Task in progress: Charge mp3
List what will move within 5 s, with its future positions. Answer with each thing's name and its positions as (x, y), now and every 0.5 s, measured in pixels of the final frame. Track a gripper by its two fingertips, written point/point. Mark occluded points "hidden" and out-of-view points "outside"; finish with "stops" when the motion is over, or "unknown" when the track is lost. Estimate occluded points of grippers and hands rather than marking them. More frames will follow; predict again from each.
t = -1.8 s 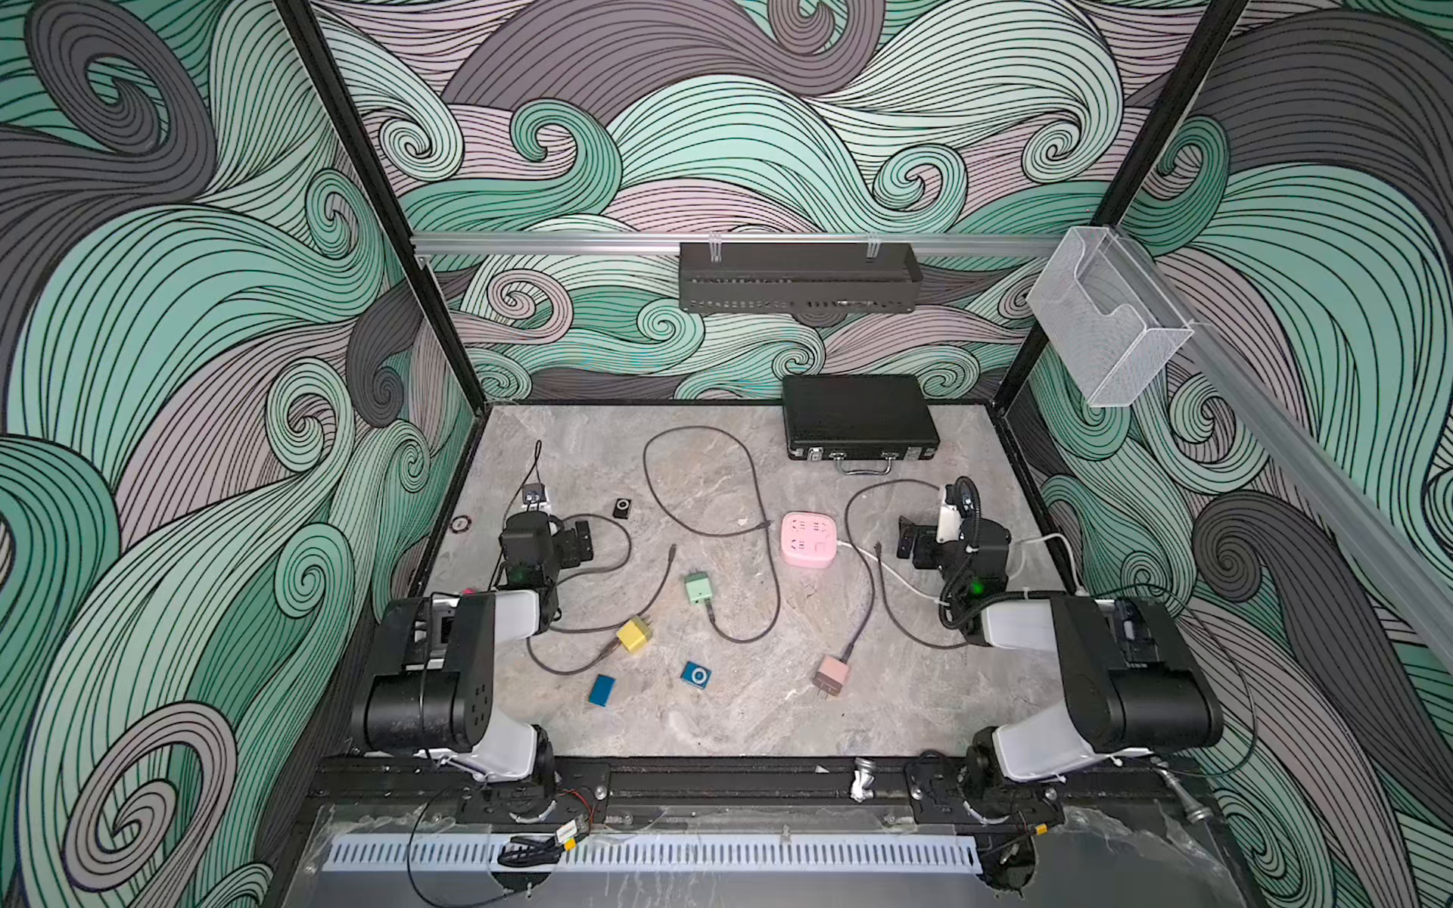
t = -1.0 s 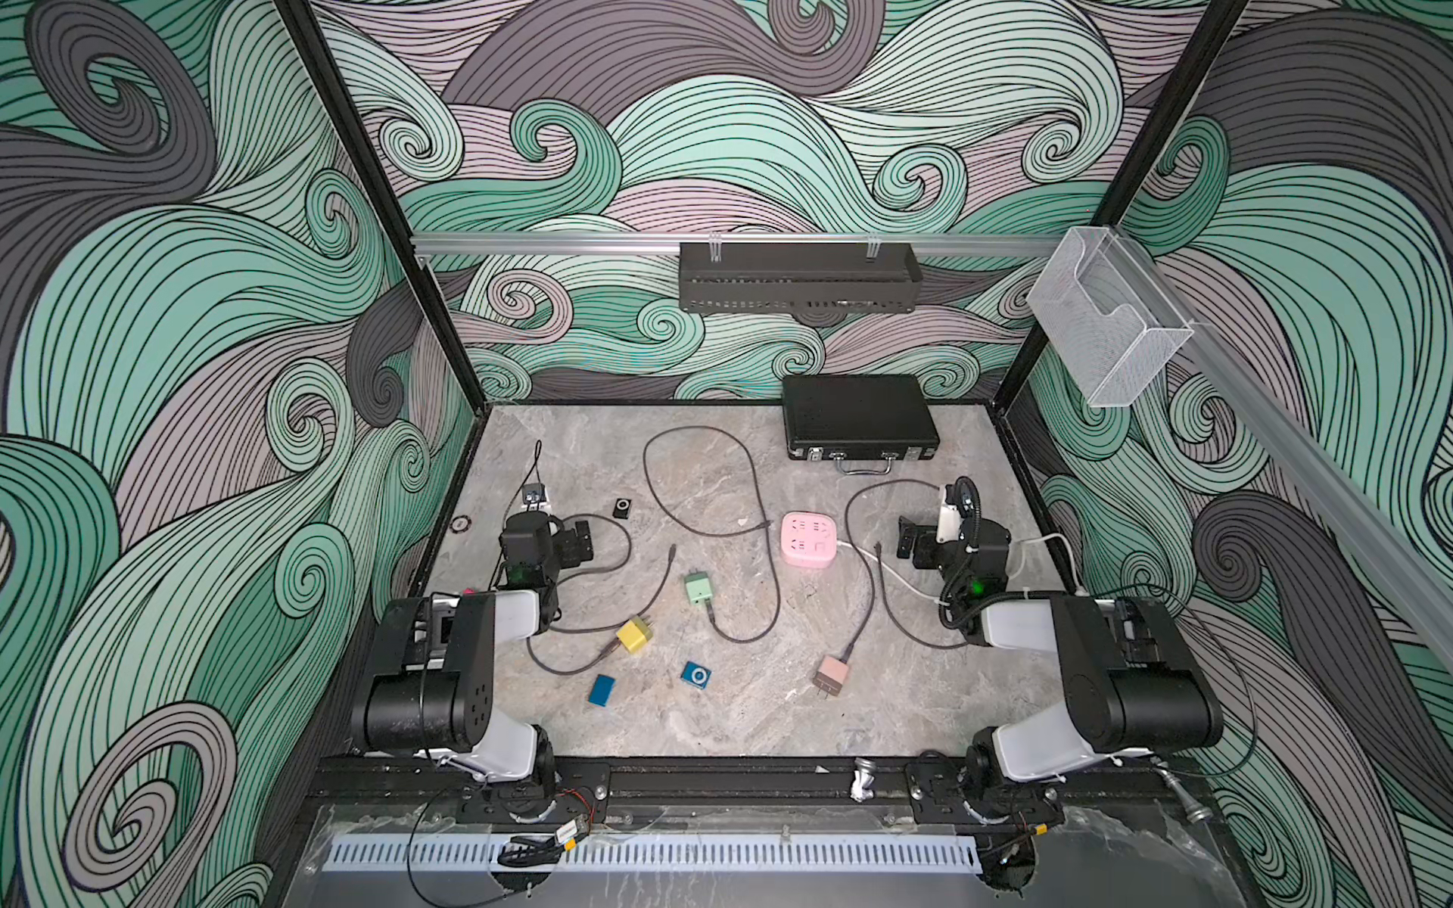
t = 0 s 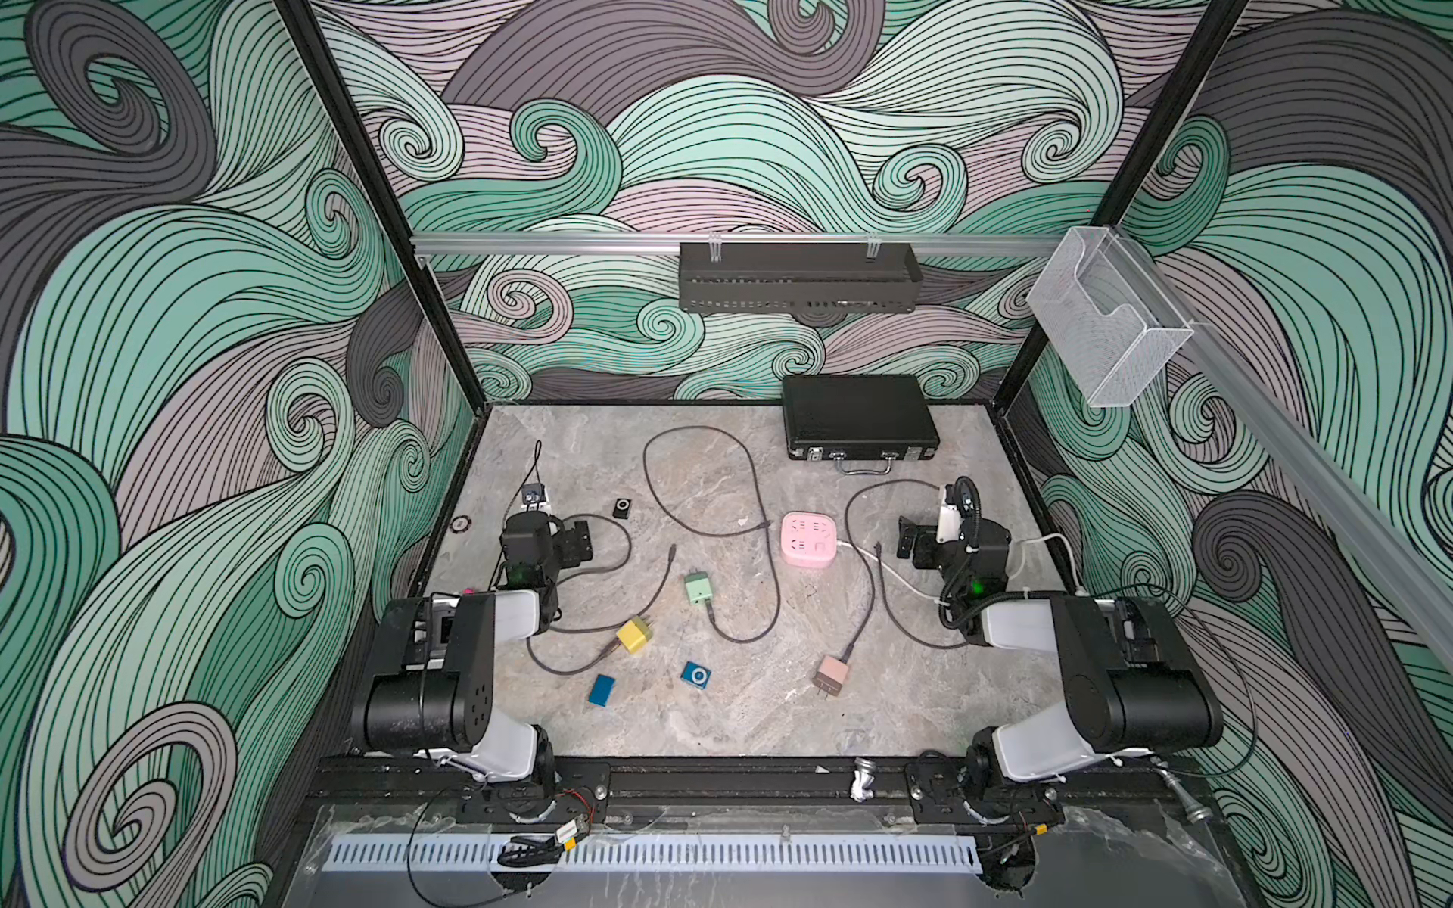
pink charger plug: (831, 674) (831, 674) (831, 674) (831, 674) hidden hidden hidden hidden hidden (847, 633) (839, 630)
robot's left gripper: (528, 531)/(580, 523) (532, 477)/(585, 469) (614, 511)/(665, 514) (742, 611)/(789, 634) (802, 649)/(845, 682) (802, 663)/(839, 693) (811, 670)/(839, 690) (802, 668)/(820, 681) (814, 651)/(830, 666) (819, 643)/(834, 659) (814, 639)/(829, 655)
robot's right gripper: (901, 519)/(954, 520) (924, 444)/(982, 448) (937, 515)/(994, 533) (929, 578)/(981, 599) (915, 602)/(961, 625) (909, 601)/(951, 626) (903, 603)/(942, 627) (884, 610)/(917, 634) (858, 611)/(885, 630) (835, 620)/(857, 636) (826, 619)/(840, 631)

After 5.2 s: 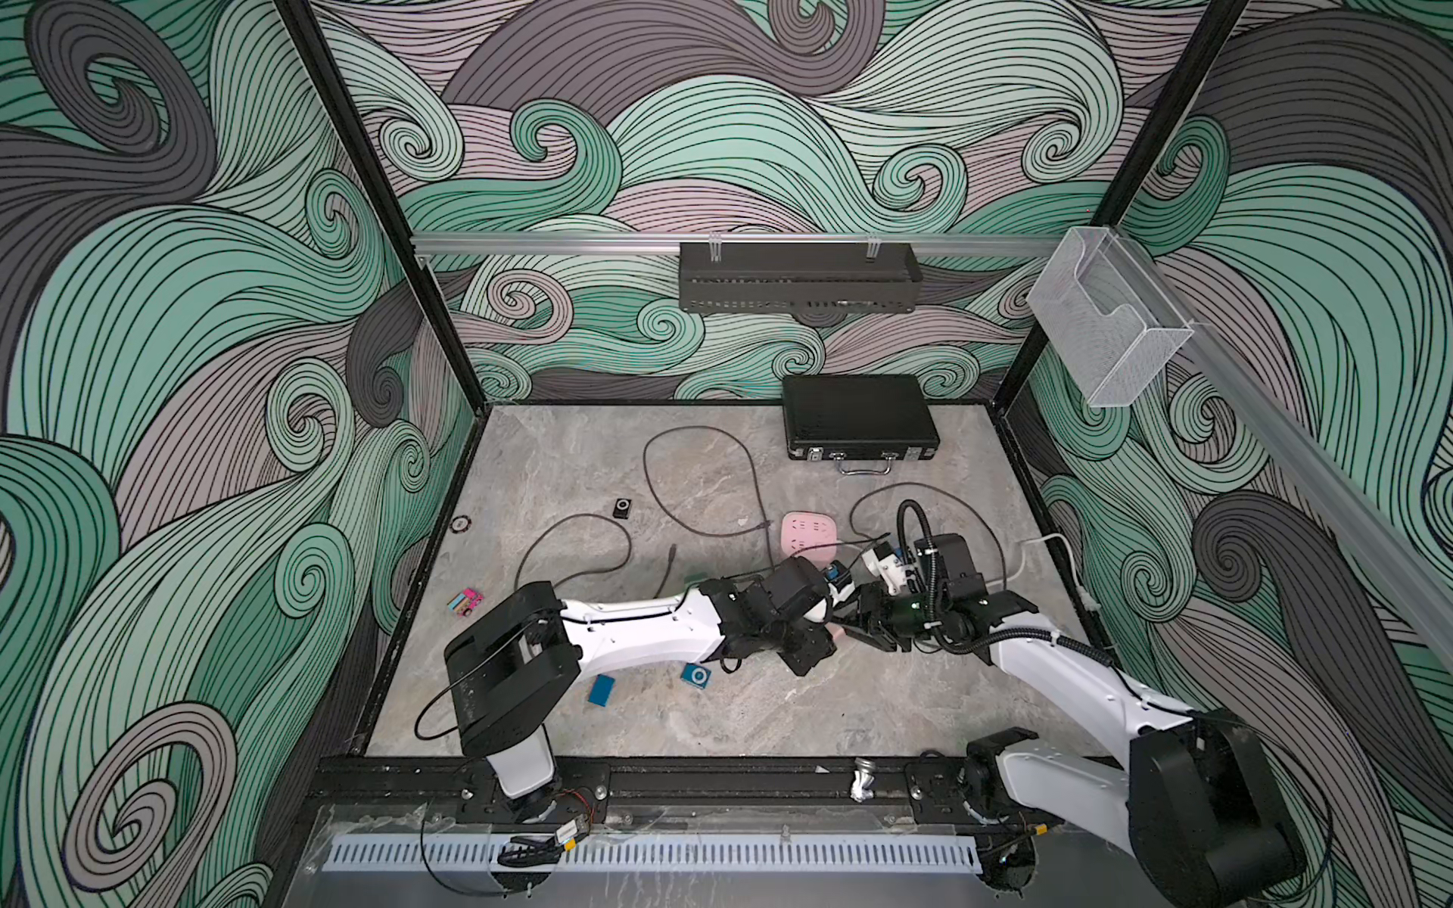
robot's left gripper: (814, 632)/(829, 647) (819, 622)/(834, 637) (818, 618)/(837, 637) (790, 582)/(821, 607) (698, 523)/(734, 533) (659, 499)/(694, 502) stops
robot's right gripper: (824, 616)/(838, 628) (824, 612)/(832, 622) (826, 611)/(833, 618) (841, 569)/(851, 574) (848, 523)/(861, 525) (818, 512)/(832, 512) stops

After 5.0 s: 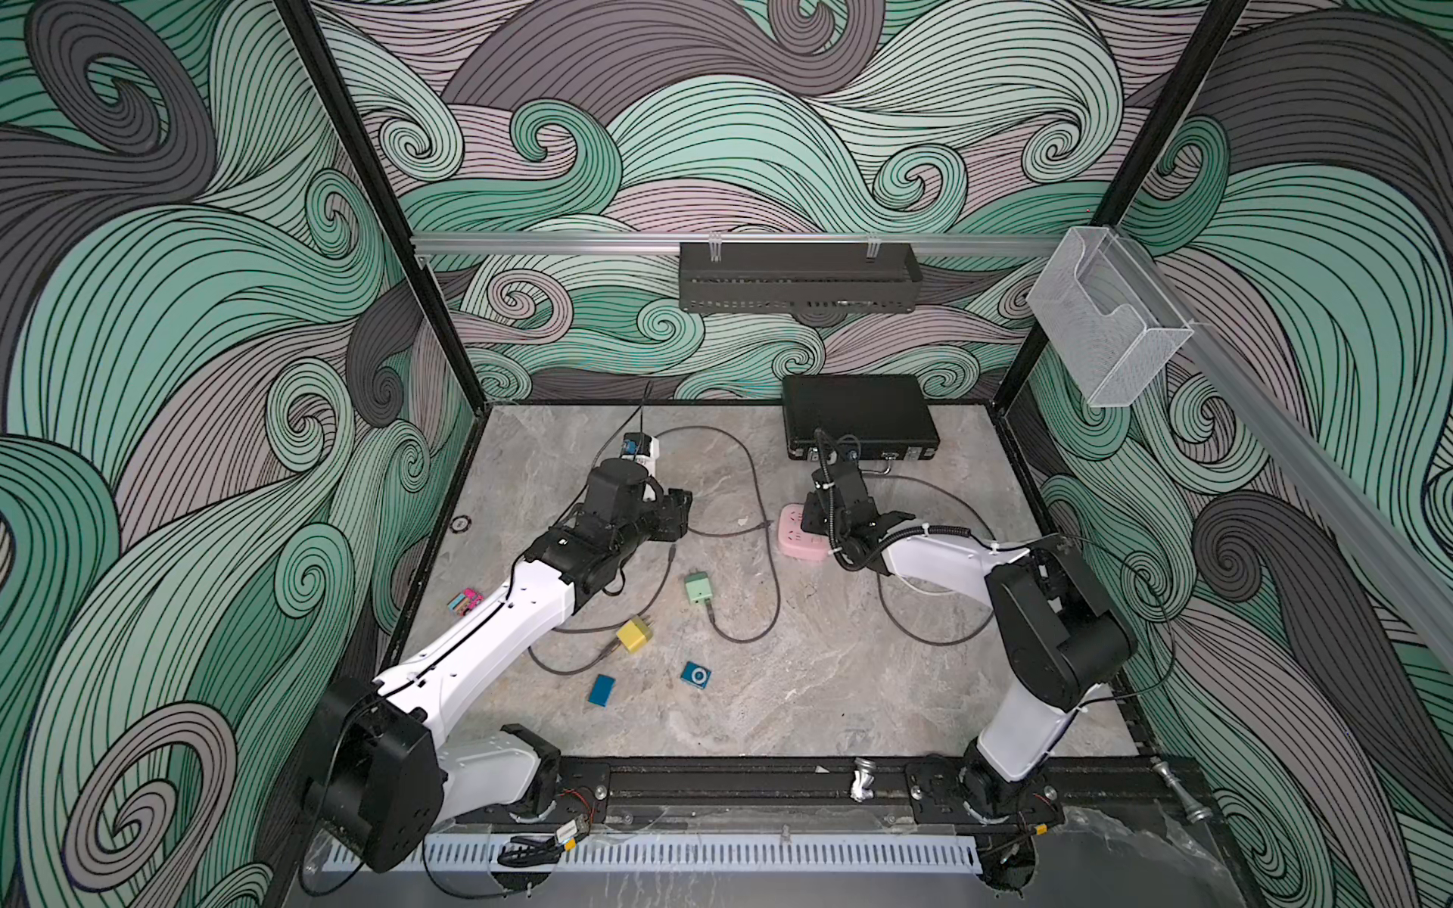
robot's left gripper: (654, 495)/(688, 496) (655, 496)/(688, 497) (655, 496)/(689, 497) (690, 501)/(711, 501) (762, 473)/(778, 471) (789, 492)/(804, 489) (793, 503)/(806, 500) stops

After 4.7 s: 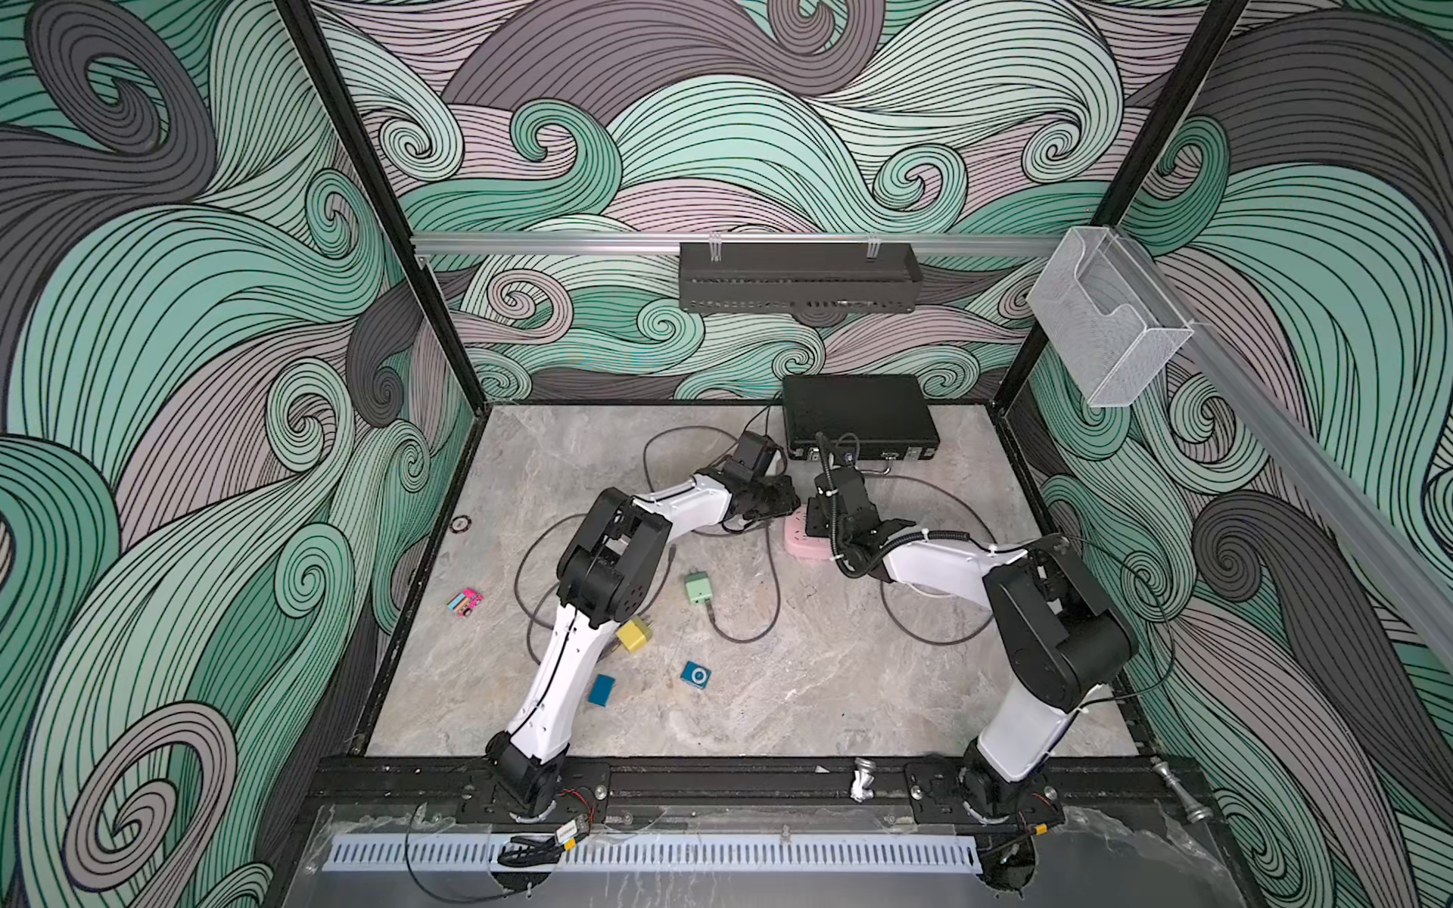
robot's left gripper: (792, 508)/(801, 506) (792, 509)/(801, 507) (793, 509)/(801, 508) (797, 512)/(805, 511) (796, 513)/(805, 512) (785, 518)/(802, 516) (750, 466)/(778, 465) (689, 517)/(719, 518) (679, 604)/(712, 604) (711, 580)/(743, 580) (713, 573)/(745, 573)
robot's right gripper: (820, 503)/(833, 503) (820, 503)/(833, 504) (820, 504)/(833, 504) (825, 505)/(838, 505) (824, 507)/(837, 506) (822, 514)/(835, 513) (807, 495)/(820, 494) (809, 518)/(841, 517) (847, 539)/(876, 543) (866, 565)/(884, 570) (855, 552)/(873, 556)

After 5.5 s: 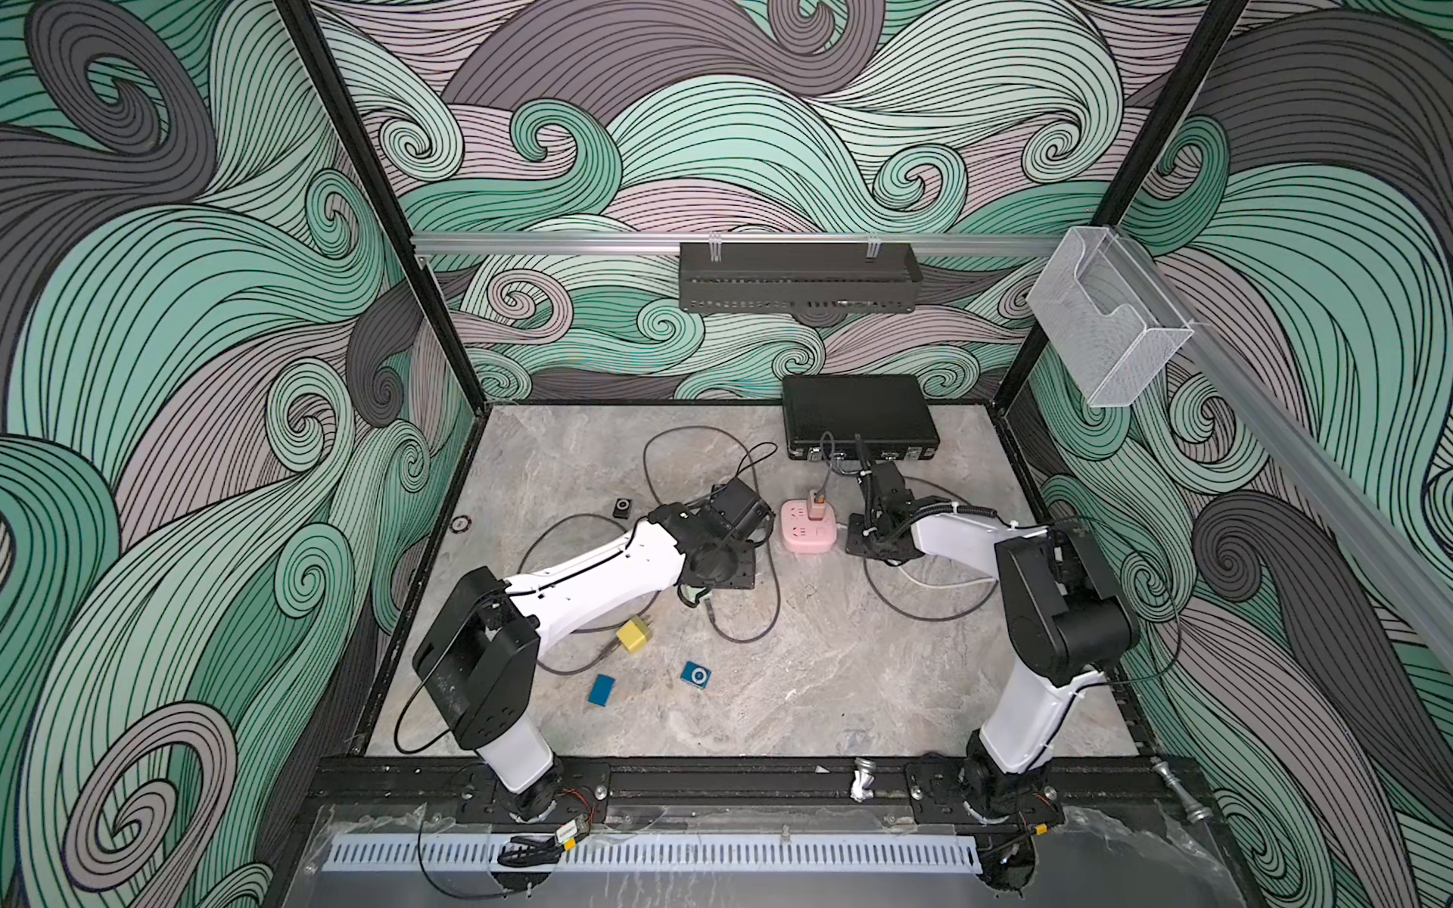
dark gray charging cable: (908, 538) (879, 543) (870, 549) (861, 556) stops
robot's left gripper: (715, 571)/(746, 571) (716, 525)/(745, 523) (748, 541)/(770, 545) (761, 543)/(777, 551) (757, 550)/(772, 559) (765, 555)/(778, 563) (758, 558)/(767, 572) (756, 567)/(767, 580) (762, 534)/(783, 529) (764, 546)/(786, 535) (766, 555)/(780, 547)
robot's right gripper: (862, 544)/(863, 544) (820, 549)/(821, 549) (814, 594)/(814, 594) (804, 607)/(804, 607) (803, 607)/(803, 606) (801, 612)/(800, 611) (810, 629)/(810, 628) (806, 623)/(806, 622) (810, 598)/(811, 596) (809, 586)/(810, 584) (811, 569)/(812, 567)

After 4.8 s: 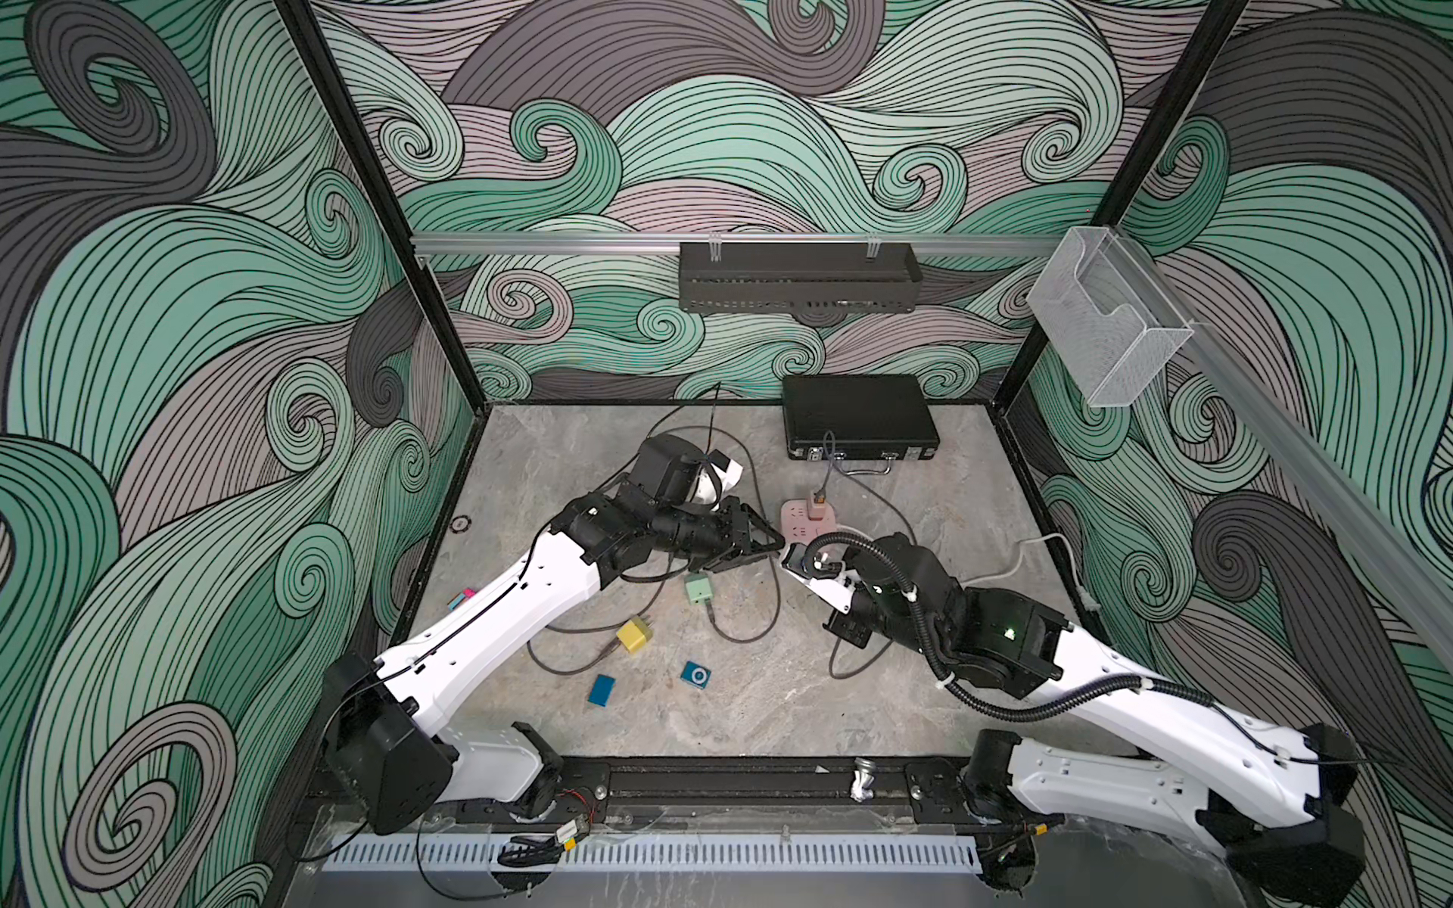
dark gray charging cable: (858, 563) (855, 563) (852, 563) (847, 555) (847, 544) (851, 539) (857, 532) (864, 524) stops
small silver mp3 player: (781, 543) (776, 541) (770, 540) (764, 523) (765, 502) (777, 490) (786, 491) (799, 492) (781, 478) (788, 492) (790, 495)
robot's left gripper: (768, 553)/(783, 544) (769, 554)/(778, 549) (770, 547)/(772, 546) (760, 526)/(762, 525) (759, 504)/(761, 503) (773, 490)/(774, 490) (786, 491)/(787, 490) (790, 493)/(794, 493) (770, 491)/(787, 487) (781, 495)/(788, 493) (787, 499)/(792, 498)
robot's right gripper: (807, 577)/(808, 576) (807, 572)/(808, 570) (798, 595)/(821, 550) (822, 540)/(850, 522) (786, 525)/(795, 529) (782, 509)/(784, 523) (785, 482)/(781, 493) (796, 473)/(795, 476) (821, 471)/(821, 472) (796, 465)/(796, 465) (792, 470)/(792, 471)

